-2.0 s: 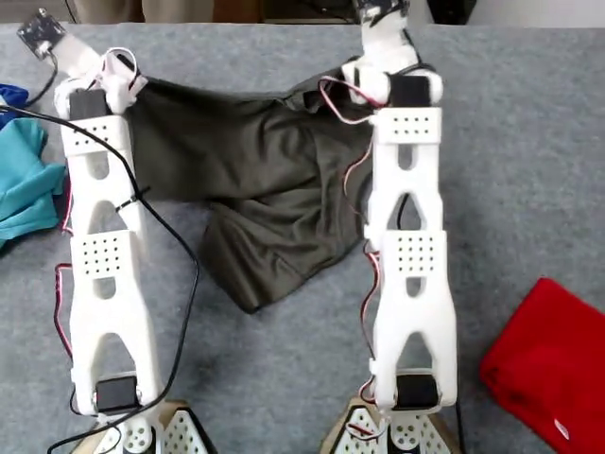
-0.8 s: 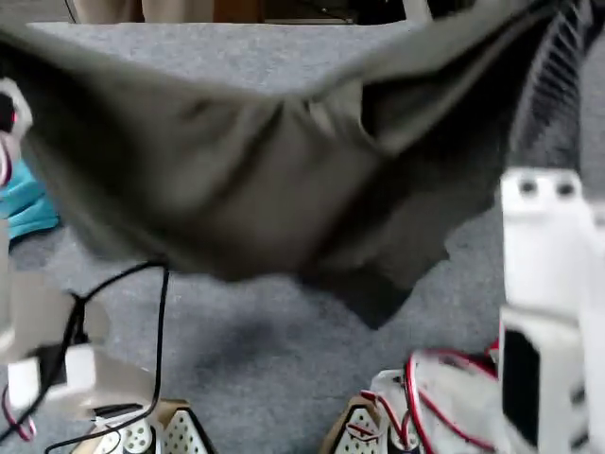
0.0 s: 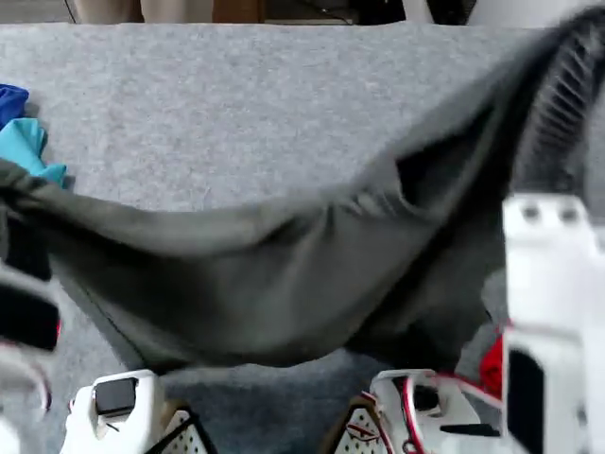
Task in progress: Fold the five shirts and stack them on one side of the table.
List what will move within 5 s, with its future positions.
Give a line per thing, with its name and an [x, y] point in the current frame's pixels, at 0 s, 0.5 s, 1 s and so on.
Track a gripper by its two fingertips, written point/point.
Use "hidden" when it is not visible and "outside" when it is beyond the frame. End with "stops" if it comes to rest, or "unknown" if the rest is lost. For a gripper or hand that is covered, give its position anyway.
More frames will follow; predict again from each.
dark olive printed T-shirt: [317, 251] [290, 206] [283, 190] [284, 194] [293, 211] [307, 230] [306, 245] [305, 260] [302, 261] stops
left gripper: [9, 182]/[2, 187] [71, 135]/[64, 141] [114, 120]/[107, 126] [120, 134]/[113, 140] [130, 175]/[122, 180] [152, 224]/[144, 228] [155, 246]/[147, 249] [159, 269]/[150, 270] [164, 283]/[156, 284] [158, 274]/[149, 276] [185, 299]/[156, 295]
right gripper: [586, 24]/[601, 28] [443, 7]/[458, 6] [380, 17]/[389, 15] [377, 32]/[385, 31] [397, 53]/[406, 52] [427, 89]/[435, 86] [433, 173]/[441, 169] [440, 257]/[447, 253] [432, 293]/[440, 288] [427, 314]/[436, 308] [429, 319]/[468, 292]

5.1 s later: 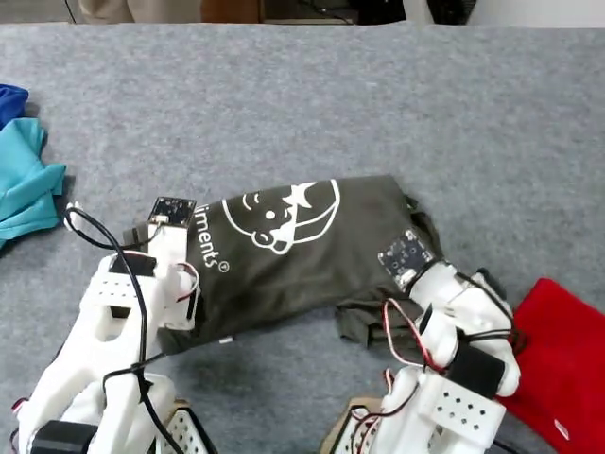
left gripper: [191, 305]/[157, 299] [164, 236]/[130, 244] [164, 247]/[137, 254] [164, 257]/[145, 265] [167, 257]/[148, 265] [170, 222]/[151, 230] [168, 215]/[151, 222] [166, 219]/[149, 227] [170, 236]/[152, 242] [177, 264]/[159, 266] [183, 292]/[166, 291]
right gripper: [430, 320]/[475, 288] [435, 288]/[487, 263] [412, 241]/[447, 224] [389, 193]/[406, 185] [404, 174]/[421, 166] [412, 167]/[429, 160] [419, 209]/[436, 201] [436, 249]/[452, 239] [437, 245]/[451, 235] [422, 229]/[437, 219] [408, 212]/[422, 202]

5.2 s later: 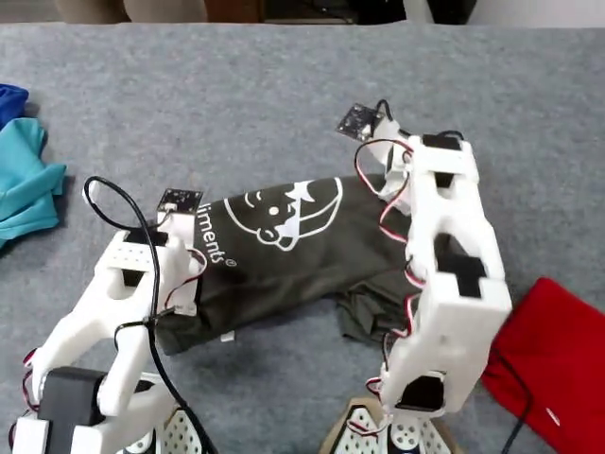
left gripper: [186, 303]/[168, 301] [180, 317]/[164, 312] [183, 268]/[157, 269] [144, 227]/[125, 236] [136, 226]/[120, 236] stops
right gripper: [402, 205]/[416, 196] [404, 201]/[418, 192] [416, 179]/[431, 169] [434, 229]/[447, 217] [430, 287]/[439, 273] [408, 325]/[416, 306] [388, 323]/[400, 289] [402, 323]/[418, 280] [404, 321]/[421, 274] [401, 321]/[417, 275] [398, 321]/[415, 278]

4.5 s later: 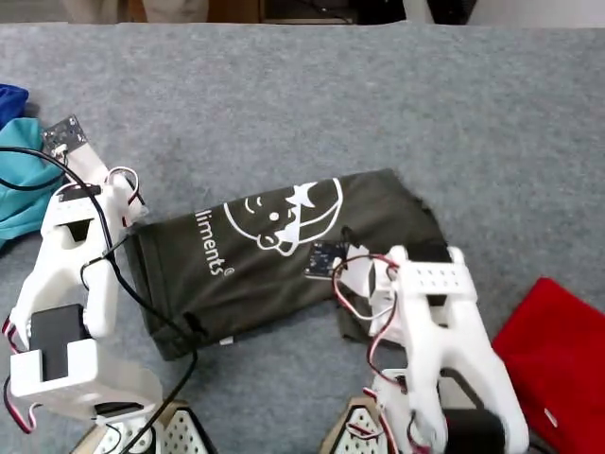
dark olive printed T-shirt: [299, 262] [299, 262] [298, 262] [297, 262] [297, 262] [297, 262] [297, 262] [295, 263] [288, 257] [278, 252] [274, 250]
right gripper: [401, 321]/[417, 275] [398, 321]/[415, 278] [386, 322]/[397, 292] [371, 324]/[375, 309] [383, 326]/[391, 299] [393, 340]/[406, 302] [389, 340]/[402, 298] [386, 331]/[389, 320] [395, 279]/[398, 270] [364, 217]/[364, 207] [355, 193]/[355, 184]

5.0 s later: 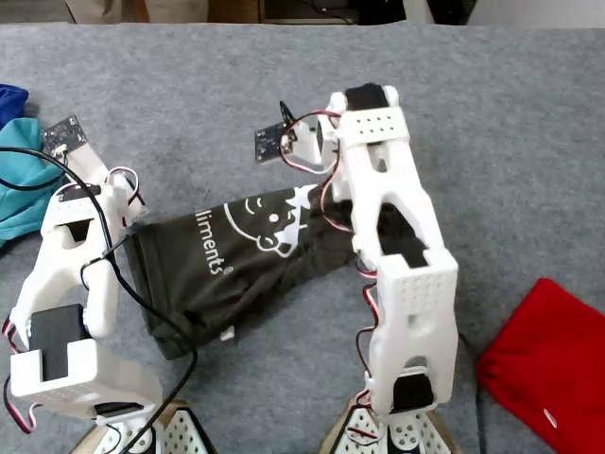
left gripper: [139, 228]/[124, 238] [139, 228]/[124, 238] [157, 234]/[141, 242] [162, 236]/[146, 243] [162, 236]/[146, 243] [165, 229]/[148, 236] [183, 292]/[165, 292] [175, 314]/[158, 311] [166, 292]/[149, 291] [159, 246]/[142, 249] [127, 240]/[110, 245]
right gripper: [355, 193]/[355, 184] [378, 188]/[381, 169] [394, 225]/[399, 208] [389, 215]/[394, 203] [370, 190]/[374, 179] [387, 177]/[392, 166] [396, 228]/[404, 217] [412, 237]/[421, 228] [417, 230]/[426, 221] [418, 216]/[428, 207] [415, 214]/[424, 206]

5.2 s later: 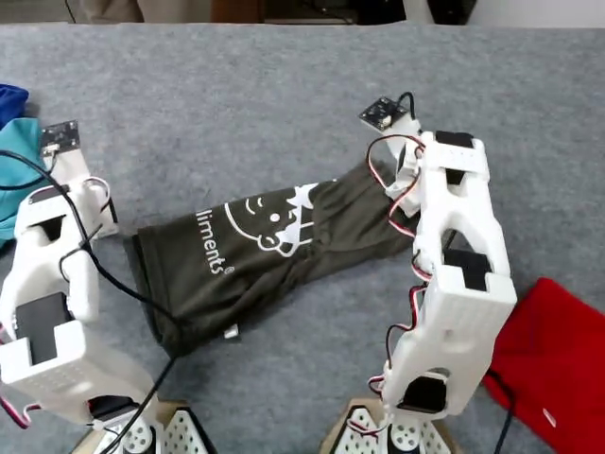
left gripper: [112, 241]/[95, 247] [135, 194]/[109, 201] [161, 228]/[133, 233] [153, 238]/[132, 242] [140, 236]/[126, 240] [113, 222]/[102, 225] [100, 214]/[84, 217] [129, 234]/[103, 239] [157, 253]/[123, 261] [169, 269]/[138, 277] [156, 279]/[145, 283]
right gripper: [413, 215]/[423, 206] [413, 215]/[423, 206] [413, 215]/[423, 206] [413, 215]/[423, 206] [413, 215]/[423, 206] [414, 214]/[424, 205] [421, 213]/[431, 205] [434, 212]/[443, 206] [446, 212]/[456, 207] [454, 212]/[464, 207] [454, 212]/[464, 207]

